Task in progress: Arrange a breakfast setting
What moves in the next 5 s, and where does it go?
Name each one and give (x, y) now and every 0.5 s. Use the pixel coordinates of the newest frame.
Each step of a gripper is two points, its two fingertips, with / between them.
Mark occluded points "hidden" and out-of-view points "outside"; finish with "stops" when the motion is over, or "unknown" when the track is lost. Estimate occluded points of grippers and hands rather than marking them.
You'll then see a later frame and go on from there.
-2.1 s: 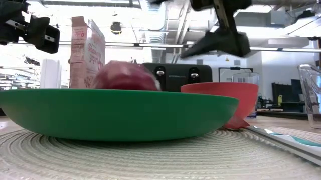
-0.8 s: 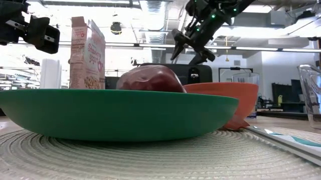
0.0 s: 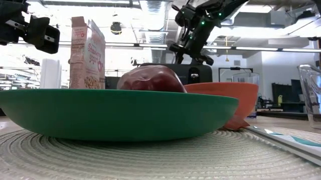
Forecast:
torn slice of bread: hidden hidden hidden (181, 73) (182, 78) hidden hidden hidden (181, 48) (177, 37) (172, 24)
robot's right gripper: (175, 68)/(186, 71) (178, 69)/(183, 71) (180, 64)/(183, 65) (180, 57)/(183, 58) (181, 62)/(183, 63) (178, 67)/(180, 68) (176, 55)/(179, 56) (178, 44)/(180, 45) (181, 33)/(183, 34) (181, 20)/(183, 21) (173, 3)/(175, 6)

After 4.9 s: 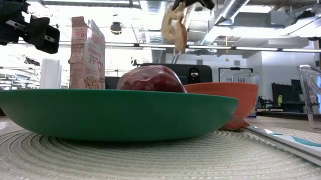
torn slice of bread: (175, 27) (159, 10) (138, 0) (115, 7) (107, 17) (108, 17) (109, 17) (134, 8) (145, 16) (130, 24) (121, 37)
robot's right gripper: (175, 8)/(177, 11) outside outside outside outside outside outside outside outside outside (141, 5)/(141, 13)

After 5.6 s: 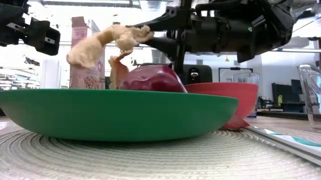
torn slice of bread: (110, 52) (113, 65) (117, 71) (119, 73) hidden hidden hidden hidden hidden hidden hidden
robot's right gripper: (136, 27)/(136, 35) (136, 37)/(136, 45) (136, 46)/(137, 53) (136, 43)/(137, 59) (135, 21)/(134, 41) outside/(140, 3) outside (191, 20)/(193, 31) (214, 36)/(218, 45) (234, 29)/(235, 38) outside/(258, 9)

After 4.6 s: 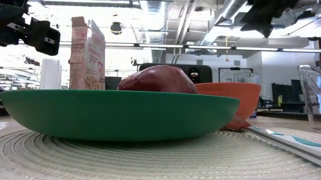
robot's right gripper: (240, 21)/(239, 30) outside/(262, 9) (284, 3)/(272, 15) (275, 16)/(264, 28) (272, 24)/(260, 36) (271, 32)/(260, 43) stops

